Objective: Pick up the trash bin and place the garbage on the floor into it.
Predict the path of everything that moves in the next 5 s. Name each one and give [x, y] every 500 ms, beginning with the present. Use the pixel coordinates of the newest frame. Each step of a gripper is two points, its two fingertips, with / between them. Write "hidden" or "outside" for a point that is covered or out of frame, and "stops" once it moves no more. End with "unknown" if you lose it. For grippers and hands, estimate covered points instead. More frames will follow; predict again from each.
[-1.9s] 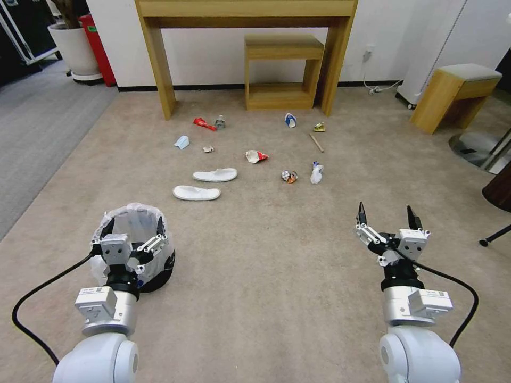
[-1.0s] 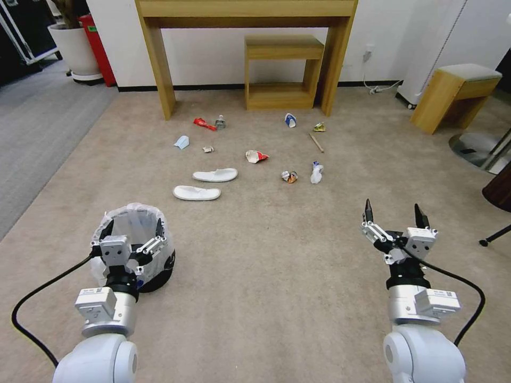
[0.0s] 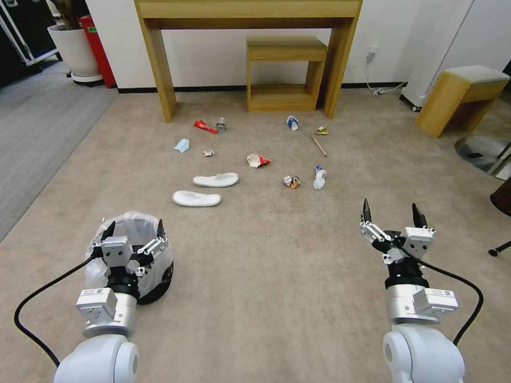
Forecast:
trash bin with white plastic liner: [129, 258] [125, 267] [125, 268] [153, 272] [166, 272] [165, 275] [162, 287] [159, 297] [158, 302] stops
white slipper: [196, 199] [195, 204] [196, 204] [212, 204] [220, 204] [220, 205] [219, 211] [219, 215] stops
white slipper: [216, 180] [215, 184] [215, 184] [230, 184] [239, 184] [238, 185] [238, 191] [238, 194] stops
robot's left gripper: [117, 226]/[162, 223] [114, 228]/[160, 225] [112, 228]/[159, 225] [112, 228]/[159, 225] [112, 229]/[159, 226] [112, 230]/[158, 227] [113, 230]/[159, 227] [113, 231]/[159, 228] [115, 239]/[160, 235] [135, 262]/[172, 256] [113, 271]/[150, 266]

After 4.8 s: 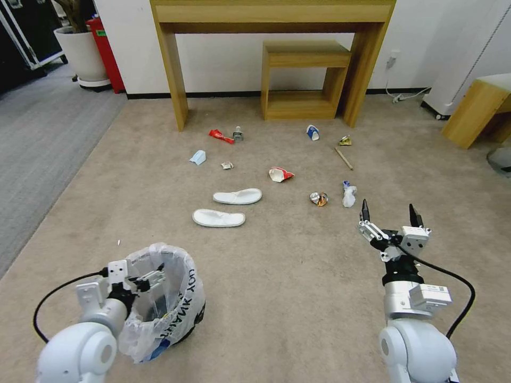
trash bin with white plastic liner: [158, 302] [158, 302] [158, 302] [157, 303] [156, 303] [157, 303] [158, 301] [162, 288] [175, 287] [179, 295] [177, 297]
robot's left gripper: [128, 273]/[164, 266] [107, 281]/[144, 273] [106, 296]/[141, 288] [106, 301]/[140, 293] [113, 301]/[133, 296] [124, 301]/[126, 301] [129, 296]/[129, 296] [123, 277]/[124, 277] [143, 272]/[143, 272] [146, 282]/[146, 282] [145, 282]/[146, 282]

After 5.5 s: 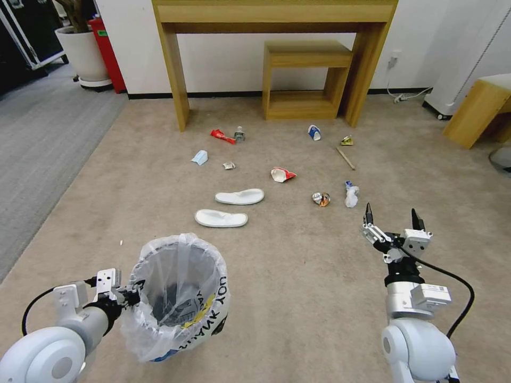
white slipper: [221, 219] [250, 219] [275, 219] [276, 219] [277, 227] [277, 238] [278, 250] [279, 265] [281, 280] [283, 294] [283, 296]
white slipper: [240, 197] [266, 197] [289, 197] [290, 197] [292, 204] [293, 213] [294, 223] [295, 235] [298, 247] [300, 259] [300, 260]
robot's right gripper: [413, 211]/[368, 206] [412, 211]/[367, 206] [412, 210]/[367, 205] [416, 208]/[370, 203] [417, 208]/[371, 203] [416, 207]/[370, 203] [415, 208]/[370, 203] [414, 208]/[369, 203] [413, 208]/[368, 204] [409, 208]/[365, 204] [393, 236]/[357, 225]

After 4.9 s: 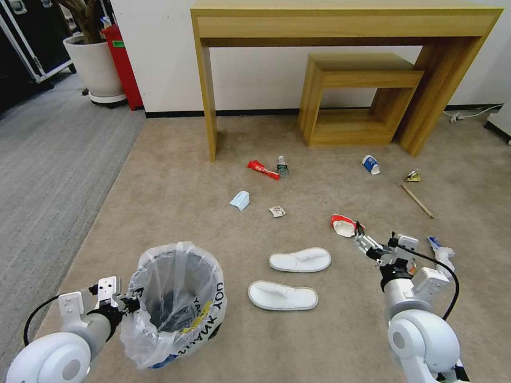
white slipper: [283, 296] [283, 296] [283, 296] [283, 296] [283, 296] [283, 296] [283, 296] [283, 297] [290, 287] [282, 261] [245, 220]
robot's right gripper: [394, 233]/[358, 223] [378, 224]/[345, 237] [351, 258]/[334, 285] [333, 274]/[320, 300] [313, 281]/[302, 306] [296, 280]/[285, 303] [278, 287]/[269, 307] [276, 291]/[271, 300] [279, 293]/[279, 293] [287, 247]/[287, 247] [246, 212]/[246, 212]

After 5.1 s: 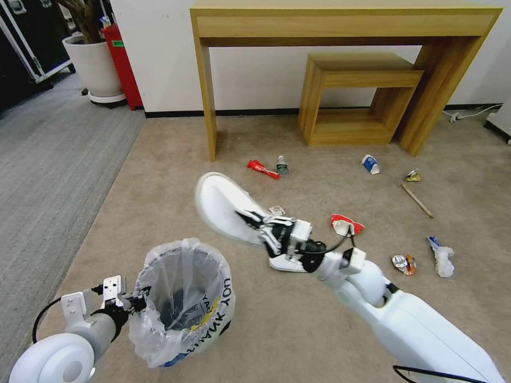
white slipper: [238, 212] [193, 242] [149, 272] [148, 286] [159, 297] [170, 308] stops
robot's right gripper: [233, 213]/[233, 213] [169, 234]/[169, 235] [136, 274]/[136, 274] [143, 281]/[141, 287] [158, 263]/[145, 295] [178, 250]/[162, 293] [264, 200]/[238, 221] [333, 178]/[302, 190] [384, 186]/[349, 192] [405, 199]/[368, 200] [428, 202]/[382, 201]

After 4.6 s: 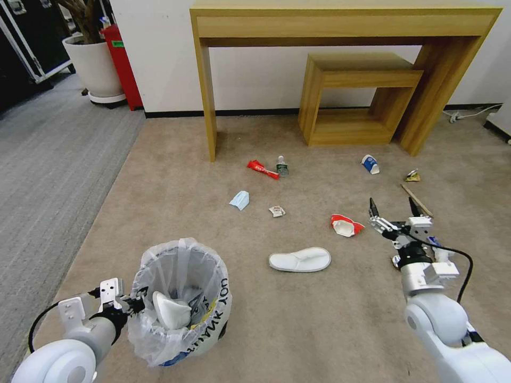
trash bin with white plastic liner: [180, 302] [179, 303] [179, 306] [178, 307] [178, 308] [177, 309] [177, 312] stops
white slipper: [172, 310] [171, 312] [170, 314] [170, 315] [169, 316] [168, 317] [168, 321] stops
white slipper: [300, 260] [300, 260] [300, 263] [302, 273] [304, 282] [306, 292] [306, 292] [306, 292] [306, 291] [307, 289] [308, 286]
robot's left gripper: [147, 289]/[147, 289] [146, 290]/[146, 290] [145, 293]/[145, 293] [144, 294]/[145, 294] [144, 295]/[145, 295] [144, 296]/[144, 296] [144, 300]/[144, 300] [142, 304]/[142, 304] [143, 304]/[143, 304] stops
robot's right gripper: [411, 199]/[372, 200] [427, 205]/[380, 204] [420, 212]/[376, 211] [420, 213]/[376, 211] [418, 214]/[375, 212] [399, 273]/[369, 255] [356, 300]/[332, 278] [339, 300]/[316, 281] [327, 299]/[310, 285] [321, 294]/[316, 290] [320, 281]/[320, 281]

